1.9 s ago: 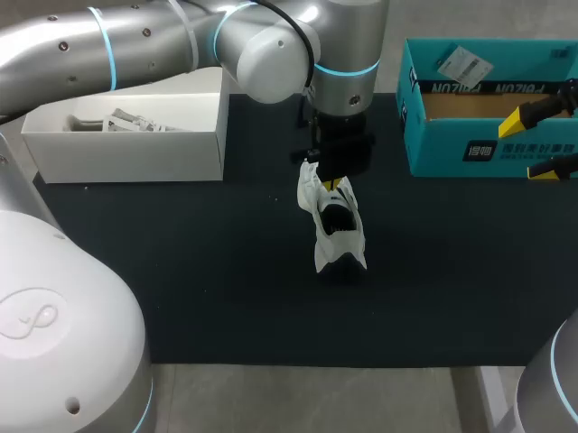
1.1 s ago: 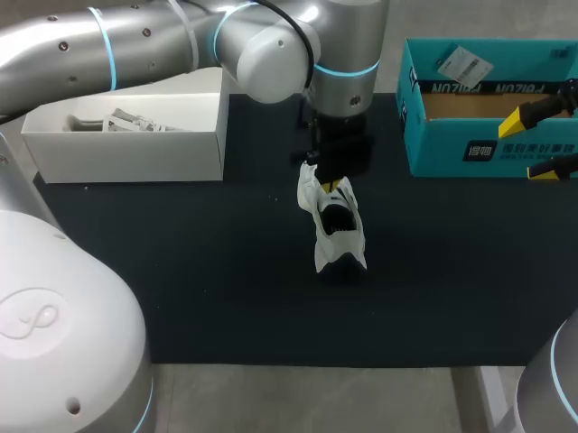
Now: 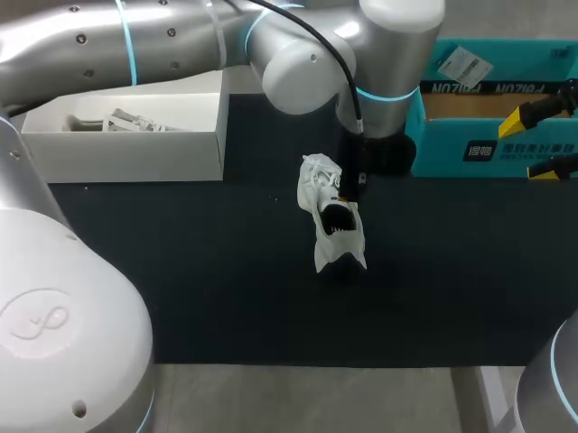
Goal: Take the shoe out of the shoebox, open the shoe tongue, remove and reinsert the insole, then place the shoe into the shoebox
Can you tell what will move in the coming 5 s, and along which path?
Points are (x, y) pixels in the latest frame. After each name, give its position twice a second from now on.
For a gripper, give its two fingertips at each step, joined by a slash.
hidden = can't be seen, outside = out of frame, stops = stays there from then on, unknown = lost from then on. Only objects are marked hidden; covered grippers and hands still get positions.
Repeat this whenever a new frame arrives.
white sneaker with black logo: (332, 219) (332, 219) (332, 219) (332, 219) (332, 219) (329, 211) (319, 186) (323, 140) (321, 102) (322, 95) (301, 96)
robot's left gripper: (345, 199)/(345, 199) (343, 223)/(345, 228) (331, 224)/(341, 259) (340, 230)/(348, 266) (337, 249)/(342, 275) (342, 263)/(343, 269) (340, 233)/(341, 238) (333, 192)/(332, 197) (322, 150)/(321, 155) (326, 144)/(325, 149) (294, 135)/(291, 139)

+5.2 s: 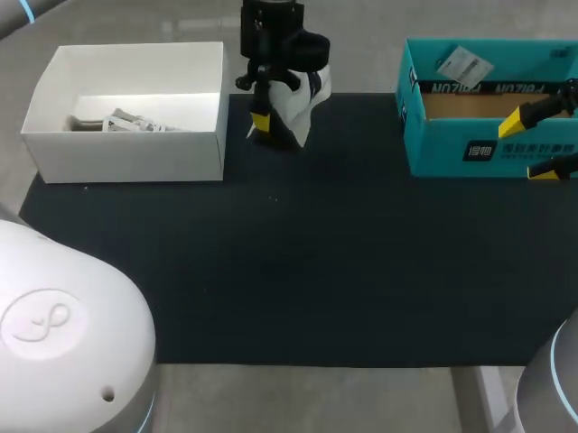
white sneaker with black logo: (291, 97) (233, 69) (193, 43) (182, 40) (159, 29) (111, 13) (83, 3) (94, 4) (109, 9) (121, 17) (121, 20)
robot's left gripper: (269, 126)/(266, 129) (214, 94)/(211, 97) (163, 68)/(159, 71) (153, 63)/(149, 65) (134, 55)/(130, 57) (83, 35)/(79, 38) (70, 20)/(66, 23) (58, 16)/(52, 18) (52, 19)/(46, 19) stops

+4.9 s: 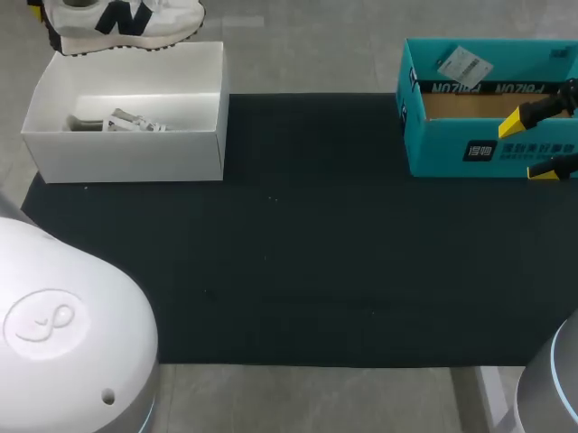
white sneaker with black logo: (121, 18) (120, 31) (119, 46) (128, 71) (136, 64) (138, 83) (142, 94) (146, 103) stops
robot's left gripper: (50, 20)/(44, 19) (40, 22)/(34, 21) (54, 46)/(49, 45) (61, 67)/(56, 65) (74, 65)/(69, 64) (76, 77)/(71, 76) (82, 89)/(77, 88) (88, 100)/(83, 99) (91, 98)/(75, 94) (95, 87)/(59, 85) (86, 77)/(48, 74)

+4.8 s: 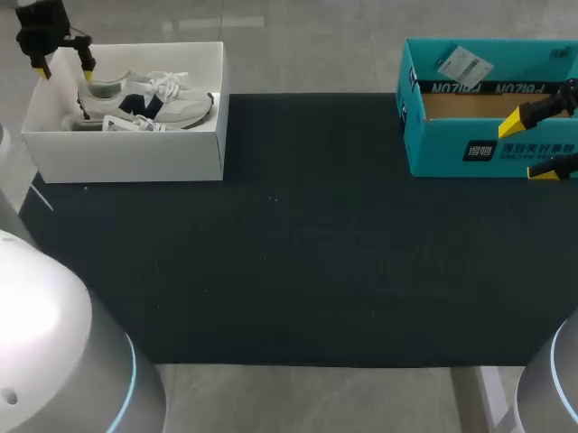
white sneaker with black logo: (134, 139) (134, 139) (134, 139) (134, 139) (134, 139) (134, 139) (134, 132) (131, 109) (132, 92) (142, 95) (146, 97)
robot's left gripper: (88, 80)/(51, 78) (80, 82)/(41, 80) (78, 86)/(39, 84) (83, 108)/(41, 107) (88, 125)/(47, 124) (90, 135)/(52, 133) (79, 142)/(65, 141) (68, 127)/(64, 126) (68, 97)/(64, 96) (73, 99)/(69, 97) (66, 89)/(62, 87)

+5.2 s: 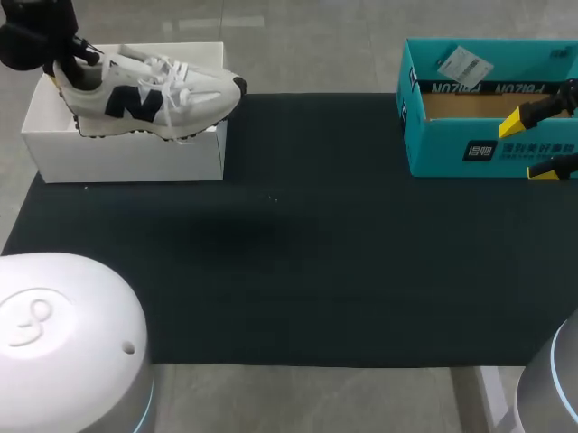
white sneaker with black logo: (147, 97) (145, 97) (160, 91) (179, 84) (232, 114) (278, 132) (315, 142) (326, 167) (328, 205) (331, 240) (346, 253)
robot's left gripper: (72, 91)/(67, 89) (69, 92)/(65, 90) (69, 95)/(64, 93) (88, 81)/(82, 79) (139, 107)/(134, 105) (187, 123)/(181, 121) (220, 131)/(215, 129) (240, 149)/(235, 147) (243, 192)/(239, 190) (246, 226)/(242, 224) (271, 239)/(266, 237)

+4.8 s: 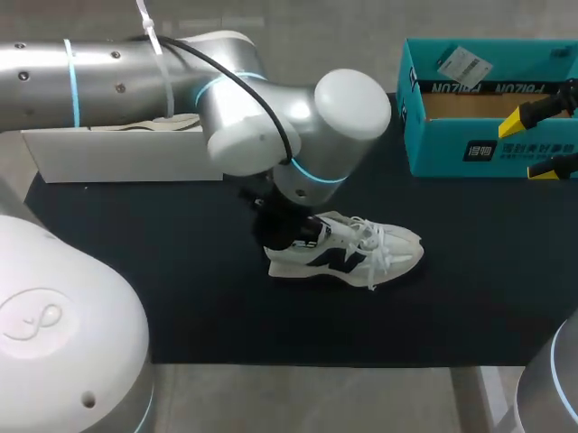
robot's left gripper: (265, 237)/(260, 235) (273, 247)/(268, 245) (298, 237)/(268, 227) (282, 206)/(233, 208) (260, 177)/(214, 196) (241, 175)/(201, 204) (239, 177)/(199, 209) (224, 174)/(198, 211) (231, 195)/(223, 230) (243, 213)/(236, 250) (245, 209)/(242, 243)

